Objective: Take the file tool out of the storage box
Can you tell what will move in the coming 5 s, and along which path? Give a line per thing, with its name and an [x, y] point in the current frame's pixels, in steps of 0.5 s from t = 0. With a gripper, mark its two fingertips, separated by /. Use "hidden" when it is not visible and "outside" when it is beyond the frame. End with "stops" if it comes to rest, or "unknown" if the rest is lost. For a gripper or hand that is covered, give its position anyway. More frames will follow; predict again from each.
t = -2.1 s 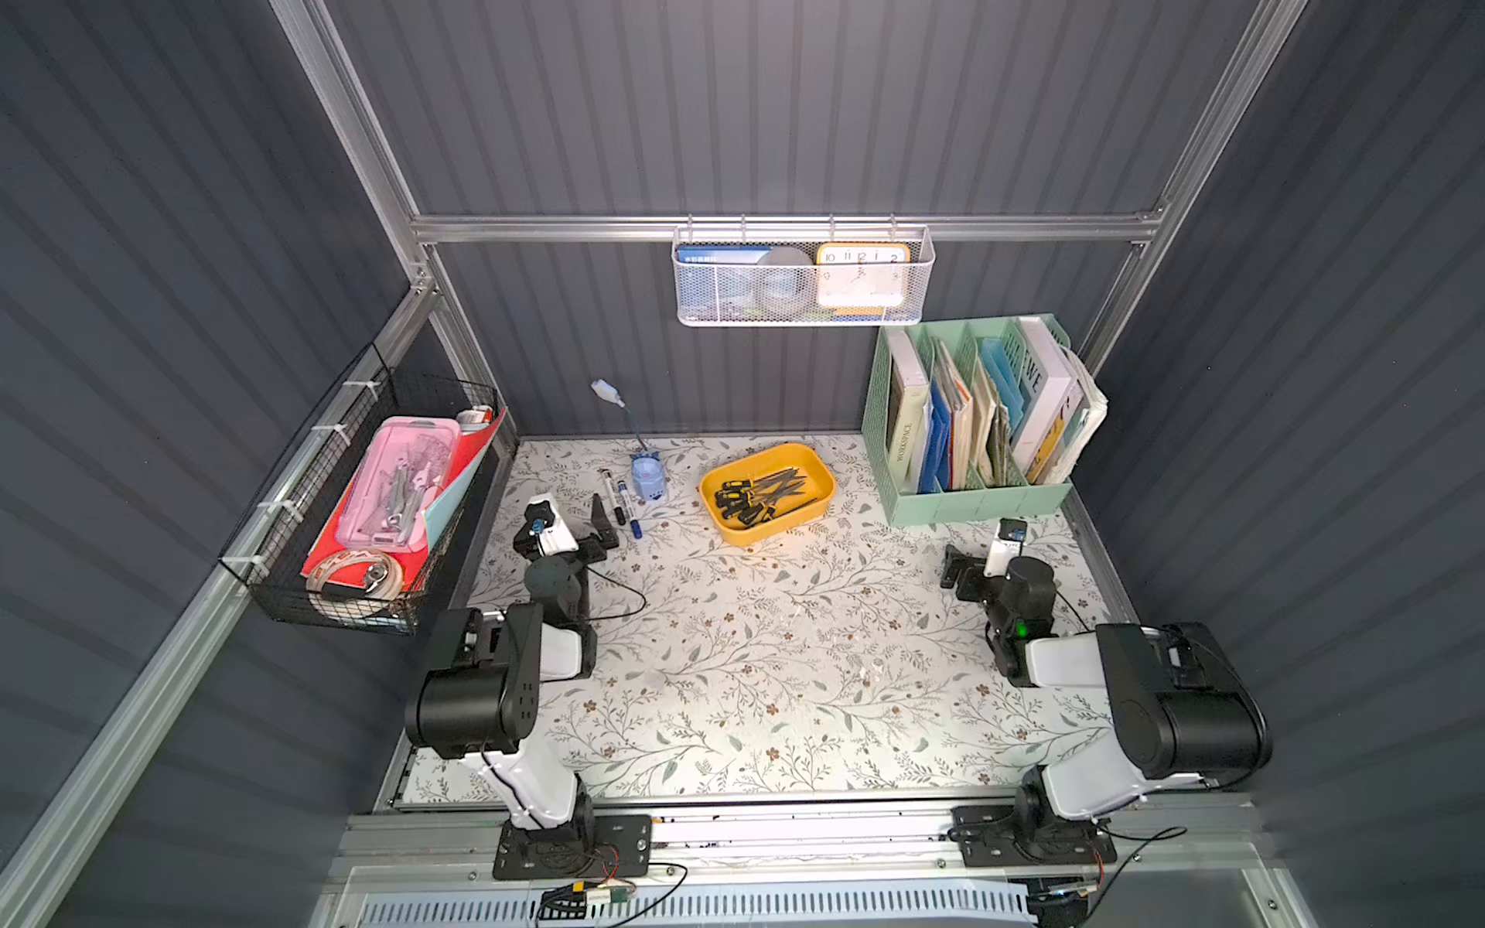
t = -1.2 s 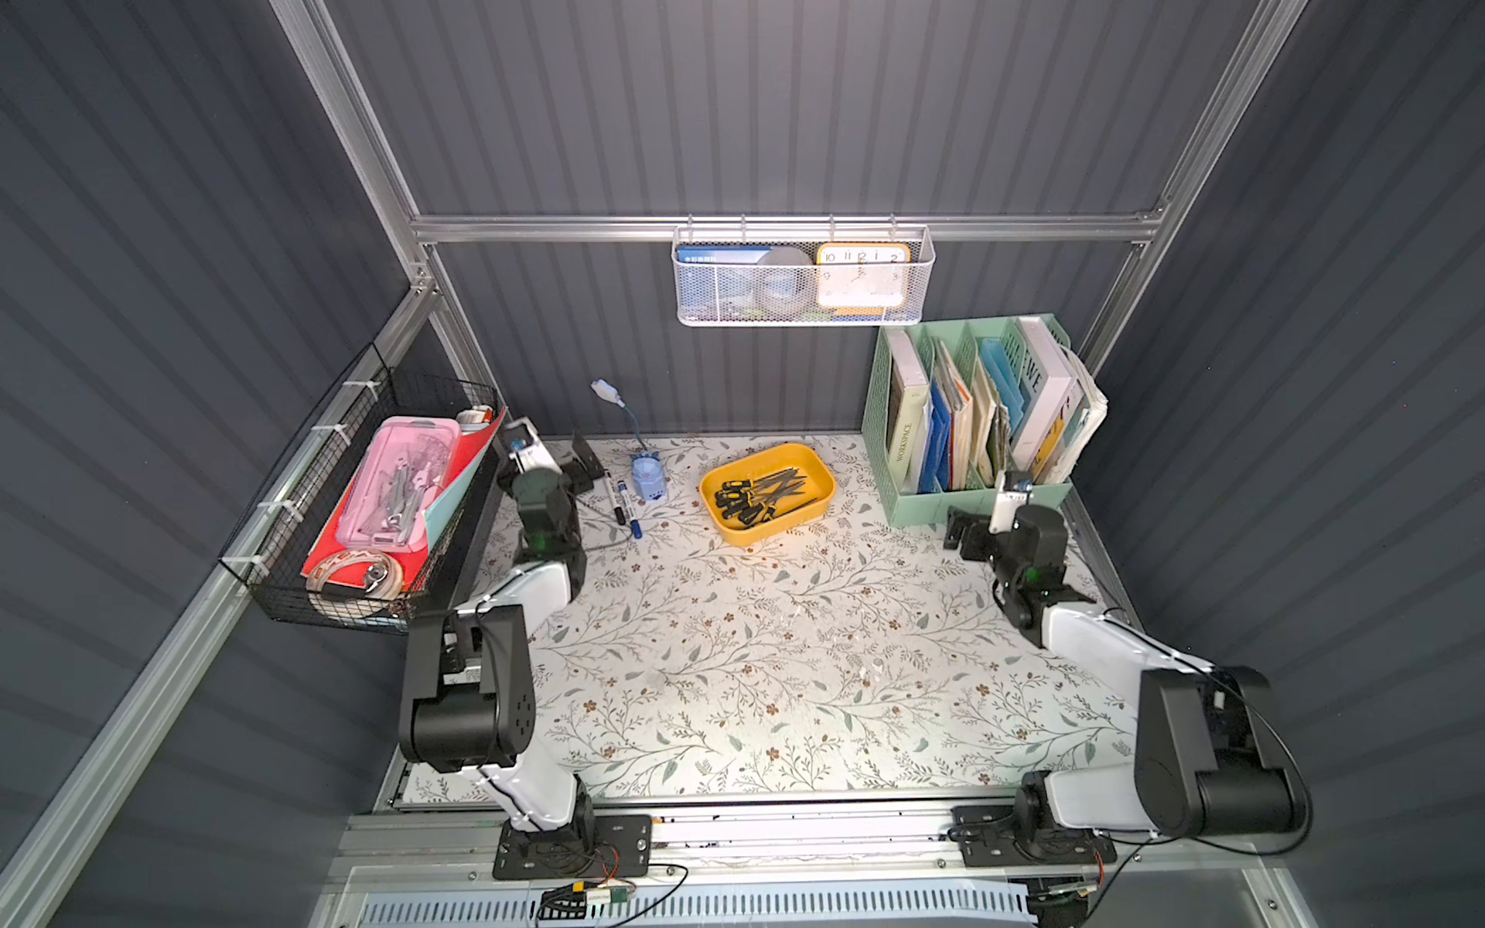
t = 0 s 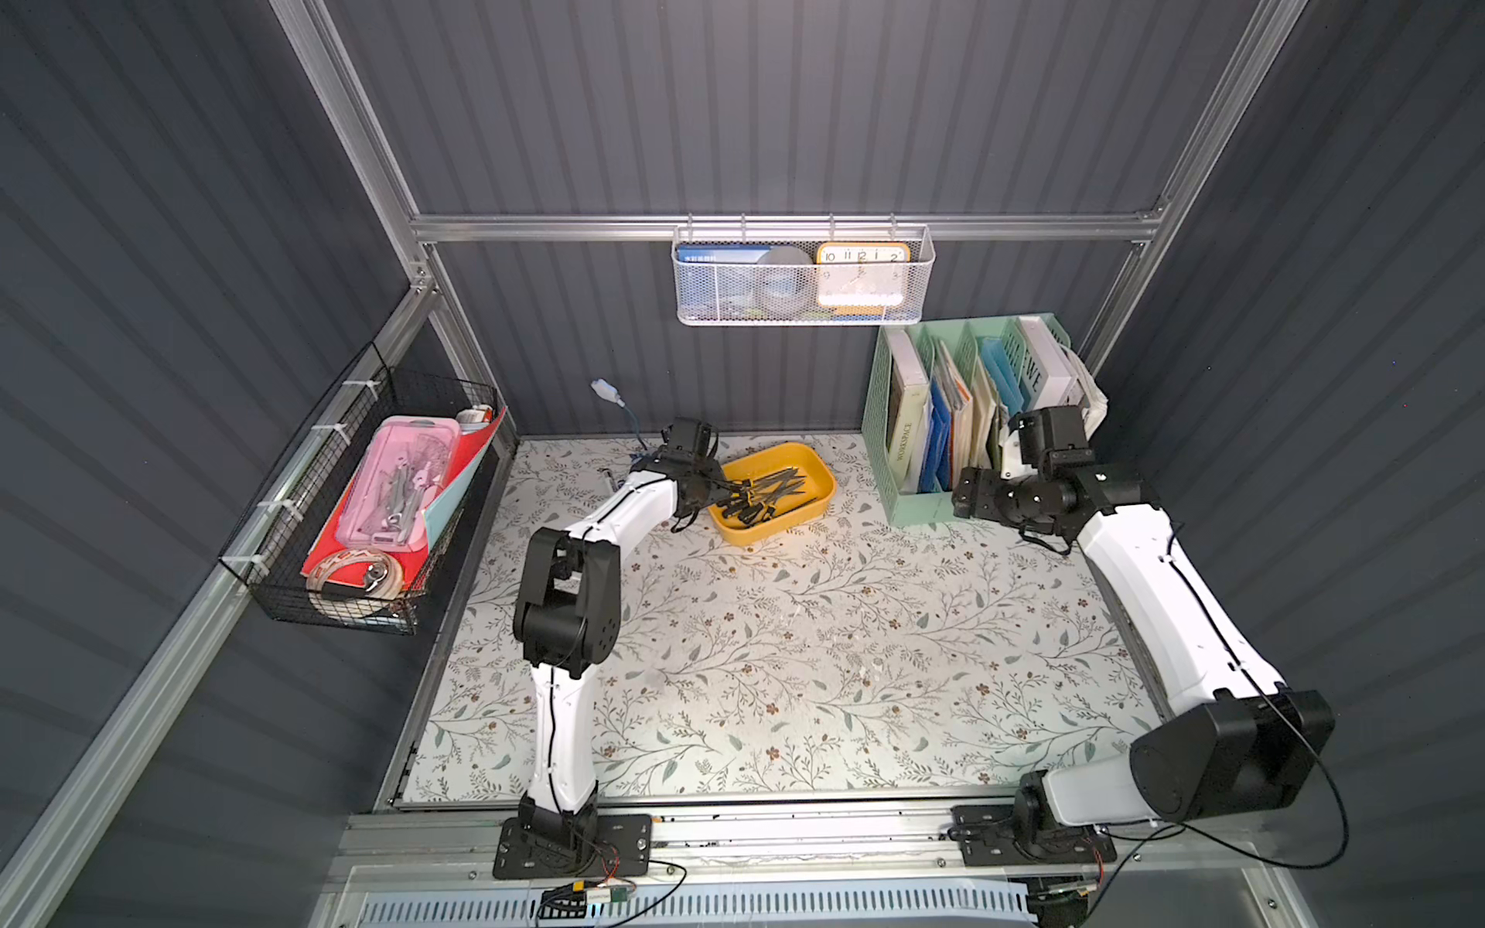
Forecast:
yellow storage box: [768, 492] [768, 504] [768, 529] [790, 575] [805, 603] [805, 603] [805, 603] [831, 600] [885, 598] [938, 597] [956, 596]
file with black-yellow handle: [763, 492] [764, 504] [766, 531] [790, 575] [810, 608] [810, 608] [810, 608] [829, 601] [874, 598] [920, 595] [935, 594]
file with black-yellow handle: [761, 494] [763, 507] [766, 536] [788, 580] [805, 610] [805, 610] [805, 610] [824, 605] [870, 600] [915, 595] [931, 594]
file with black-yellow handle: [766, 499] [766, 513] [768, 543] [785, 587] [803, 617] [803, 617] [803, 617] [818, 610] [861, 603] [904, 596] [919, 594]
file with black-yellow handle: [761, 483] [764, 494] [770, 517] [804, 564] [821, 596] [821, 596] [821, 596] [850, 599] [901, 603] [951, 607] [968, 608]
file with black-yellow handle: [763, 487] [765, 500] [768, 529] [792, 575] [812, 608] [812, 608] [812, 608] [833, 602] [878, 599] [922, 597] [937, 596]
left gripper: [729, 487]/[717, 503] [725, 499]/[713, 509] [717, 515]/[705, 522] [741, 539]/[732, 545] [761, 554]/[754, 548] [752, 473]/[752, 499] [746, 475]/[746, 501] [745, 473]/[745, 498] stops
right gripper: [954, 510]/[963, 473] [949, 513]/[958, 477] [940, 517]/[949, 485] [863, 550]/[874, 525] [826, 552]/[835, 529] [807, 554]/[814, 536] [811, 562]/[820, 548] [854, 569]/[864, 560] [911, 573]/[921, 567] [967, 576]/[979, 575] [964, 559]/[982, 561]

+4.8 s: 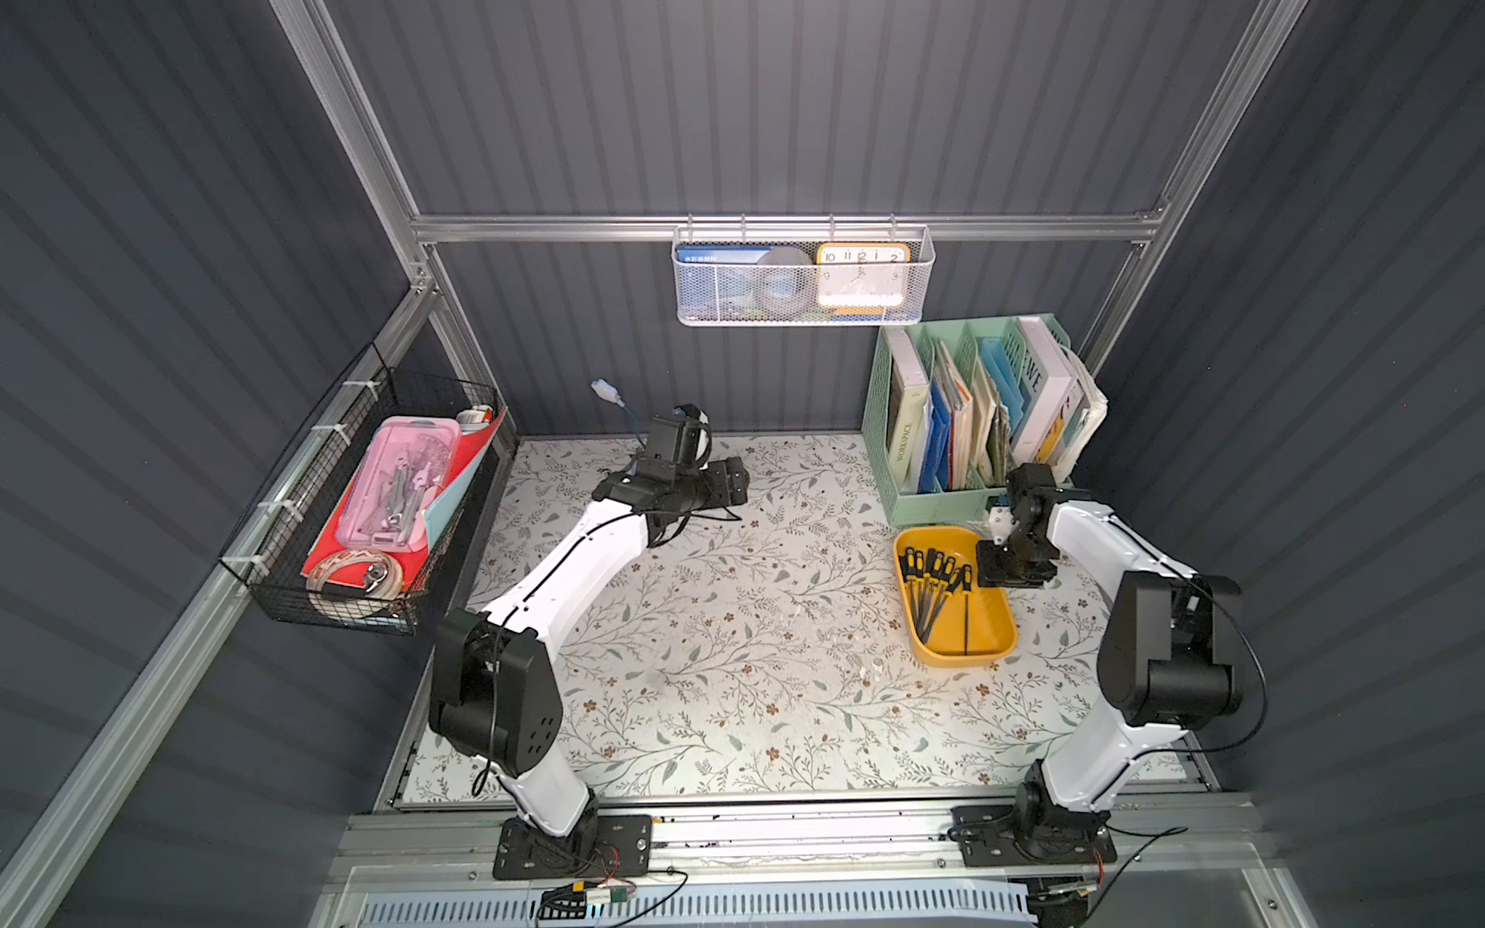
right gripper: [984, 578]/[1000, 578] [942, 538]/[961, 543] [933, 554]/[954, 559] [930, 564]/[951, 568] [928, 571]/[949, 575] [931, 571]/[952, 573] [937, 571]/[957, 574] [946, 576]/[965, 580] [945, 579]/[965, 582] [947, 580]/[962, 582] [952, 568]/[964, 570]

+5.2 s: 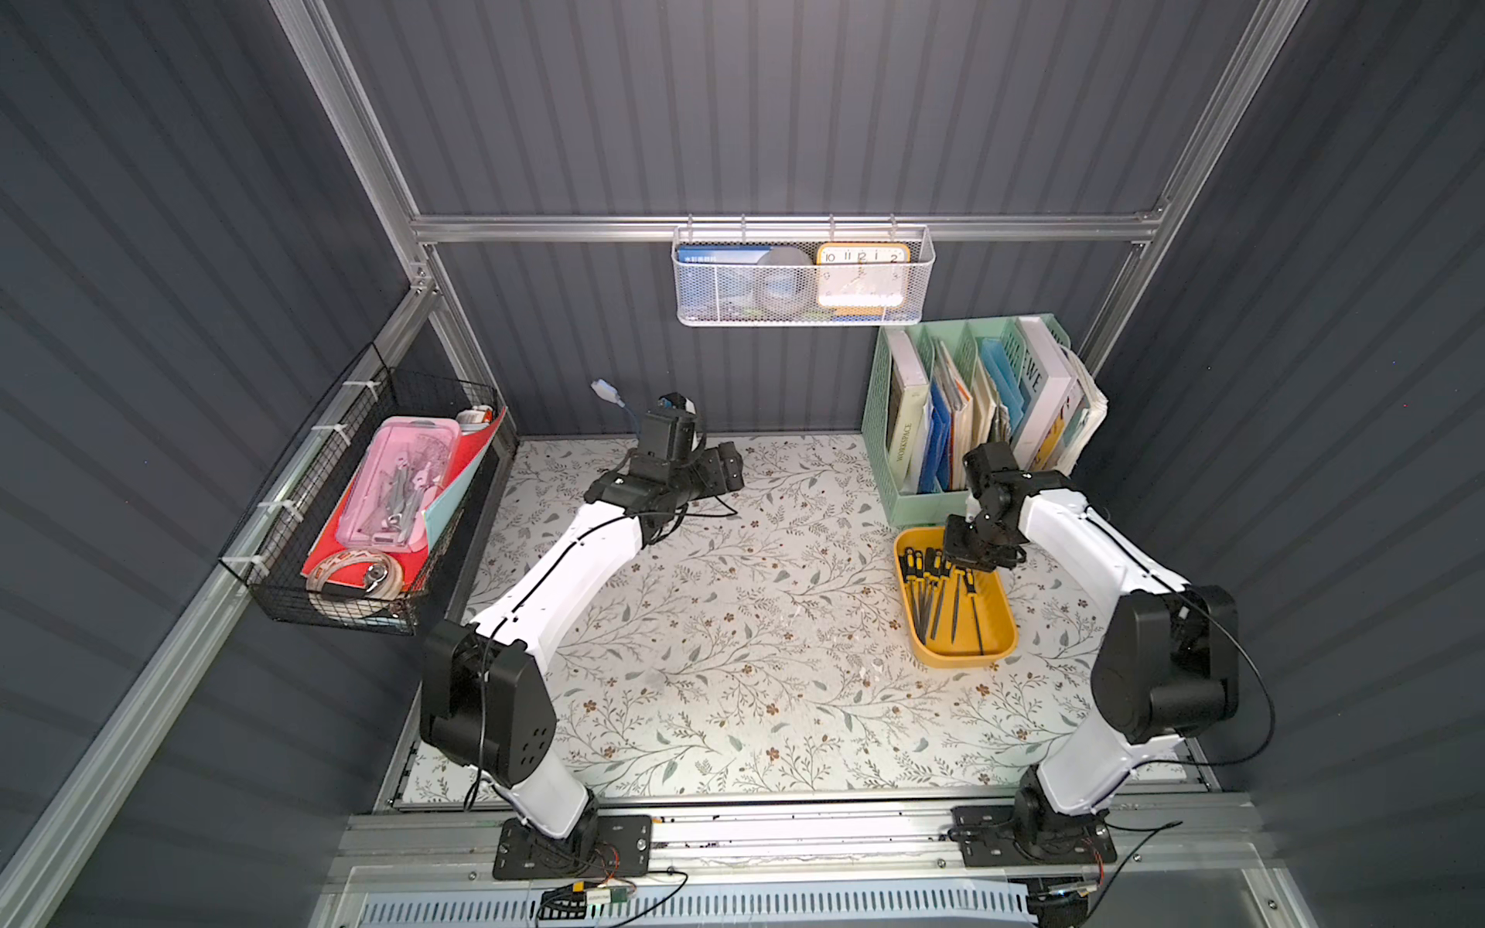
file with black-yellow handle: [958, 594] [872, 594] [865, 610] stops
file with black-yellow handle: [931, 594] [931, 594] [931, 594] [931, 594] [931, 594] [931, 594] [931, 594] [932, 591] [929, 572] [859, 598] [847, 609]
right gripper: [954, 561]/[965, 564] [865, 559]/[877, 559] [858, 580]/[870, 580] [851, 578]/[872, 578] [917, 524]/[937, 529] [925, 555]/[945, 559] [924, 568]/[941, 570] [929, 564]/[939, 564] [926, 540]/[936, 540] [852, 567]/[864, 567] [840, 576]/[852, 576]

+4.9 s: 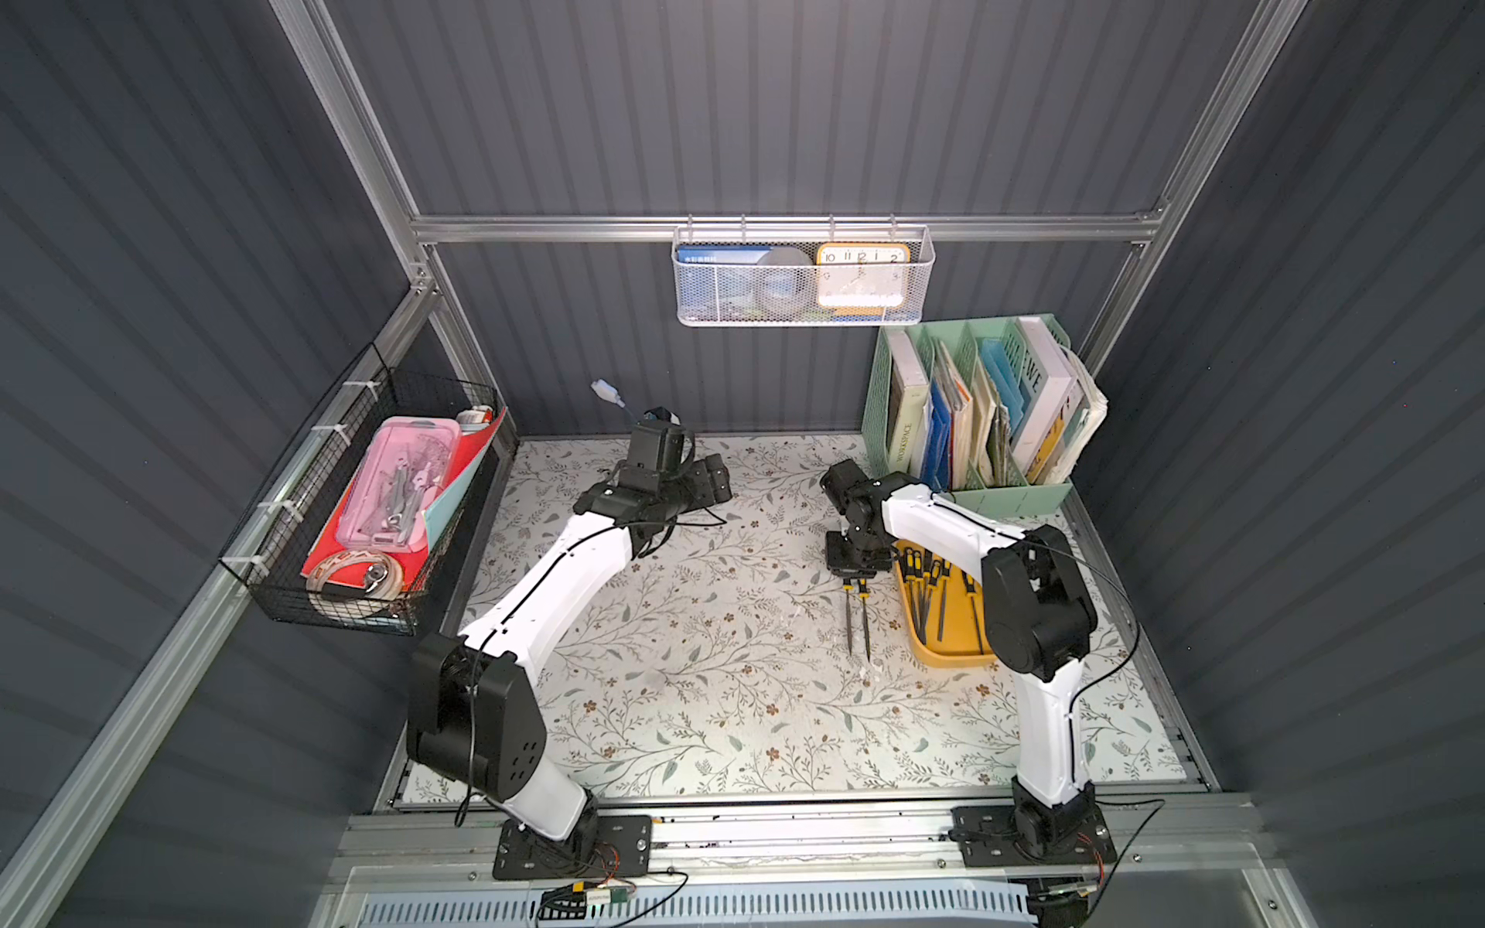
file with black-yellow handle: [919, 594] [919, 594] [919, 594] [919, 594] [919, 594] [919, 594] [914, 594] [926, 568] [847, 599] [835, 610] [836, 619]
right gripper: [840, 575]/[851, 575] [842, 582]/[854, 582] [835, 582]/[856, 582] [891, 517]/[912, 522] [905, 550]/[924, 552] [905, 564]/[924, 566] [907, 566]/[919, 566] [921, 536]/[931, 536] [840, 566]/[851, 566] [828, 580]/[840, 580] [828, 573]/[843, 574]

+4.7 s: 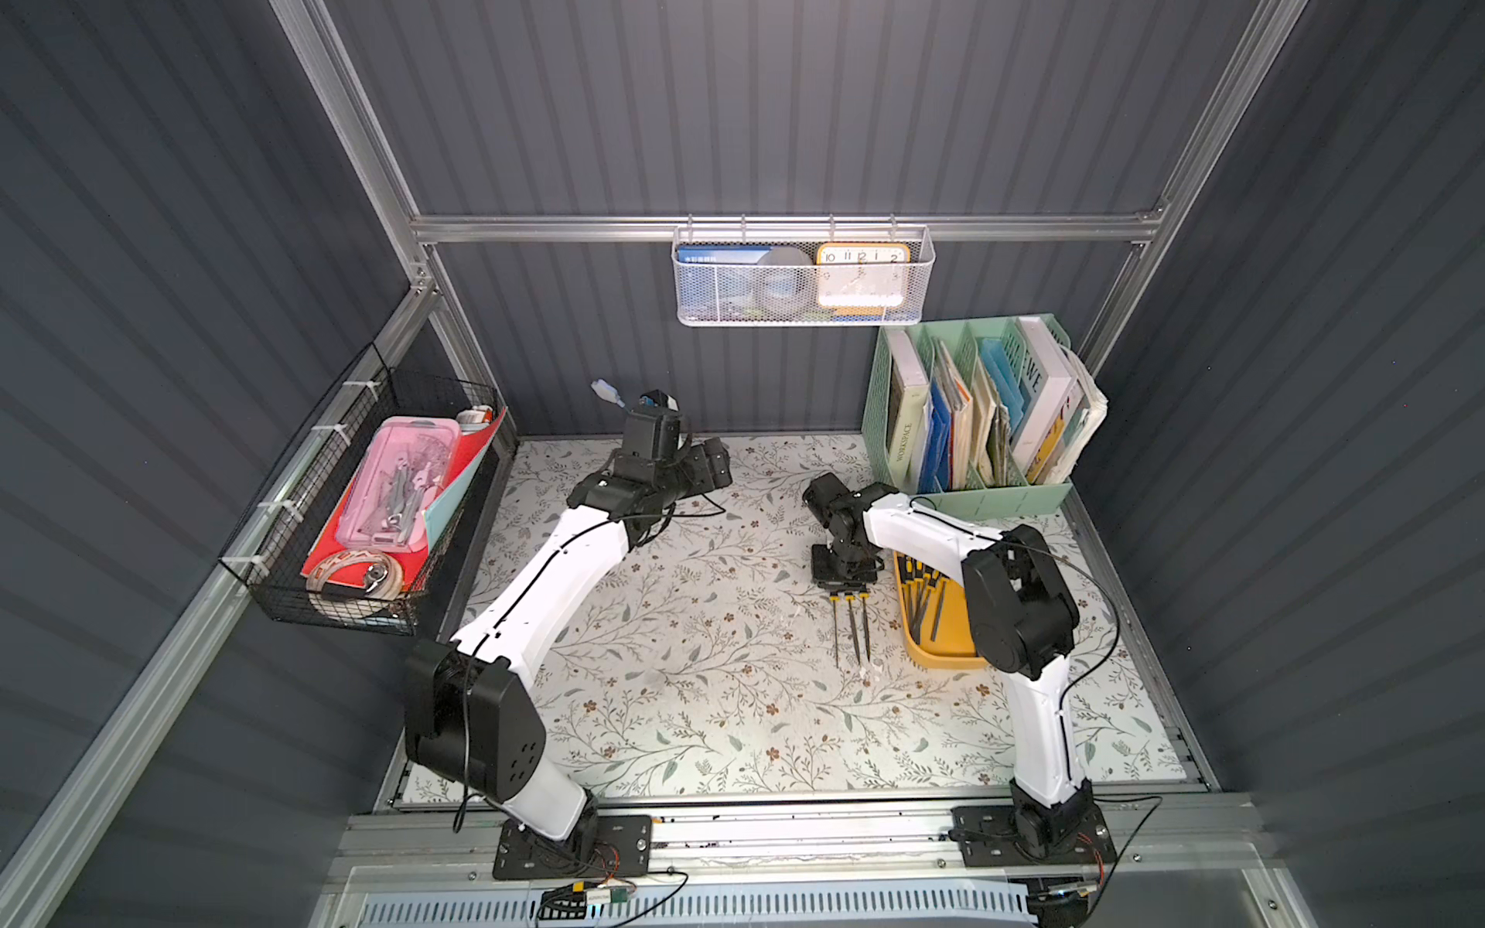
file with black-yellow handle: [972, 610] [972, 610] [972, 610] [972, 610] [972, 610] [971, 610] [963, 612] [958, 612] [956, 612] [949, 593] [903, 582]
right gripper: [828, 587]/[840, 587] [827, 564]/[844, 565] [863, 555]/[884, 558] [940, 569]/[961, 571] [952, 580]/[973, 583] [953, 582]/[974, 585] [949, 582]/[968, 585] [948, 582]/[966, 585] [950, 584]/[964, 585] [945, 563]/[954, 563] [898, 548]/[908, 548]

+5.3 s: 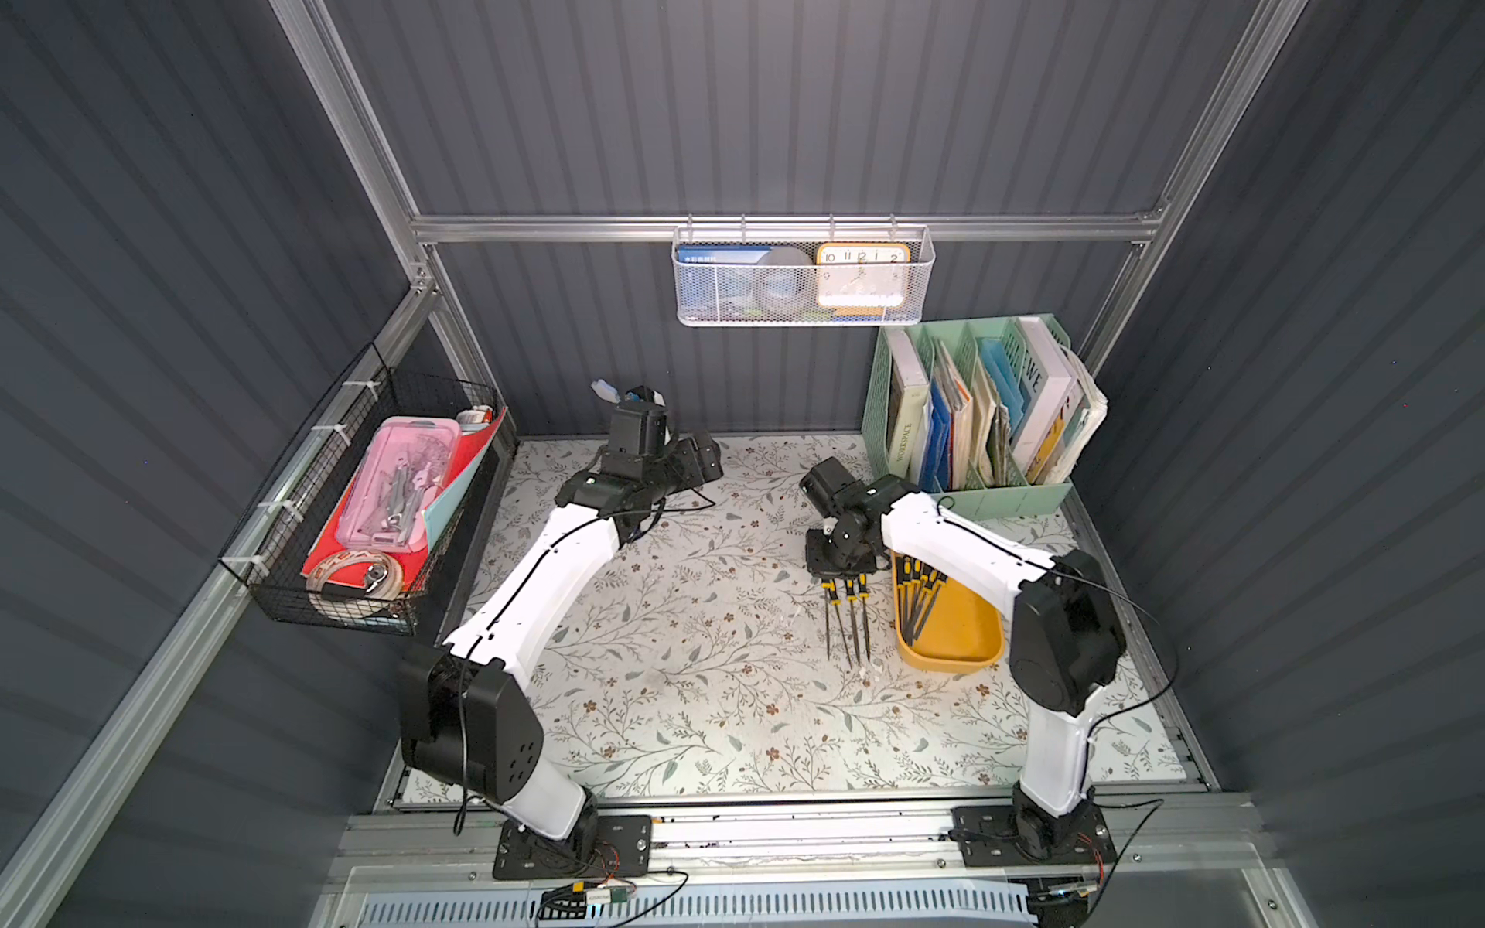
file with black-yellow handle: [931, 601] [931, 601] [931, 601] [931, 601] [931, 601] [931, 601] [934, 601] [907, 589] [856, 569] [813, 598] [801, 610]
right gripper: [819, 573]/[831, 573] [805, 587]/[817, 587] [825, 561]/[841, 562] [844, 535]/[865, 537] [933, 554]/[952, 561] [935, 561]/[953, 568] [938, 566]/[951, 571] [906, 556]/[916, 558] [850, 537]/[862, 537] [805, 560]/[816, 560] [794, 571]/[805, 571]

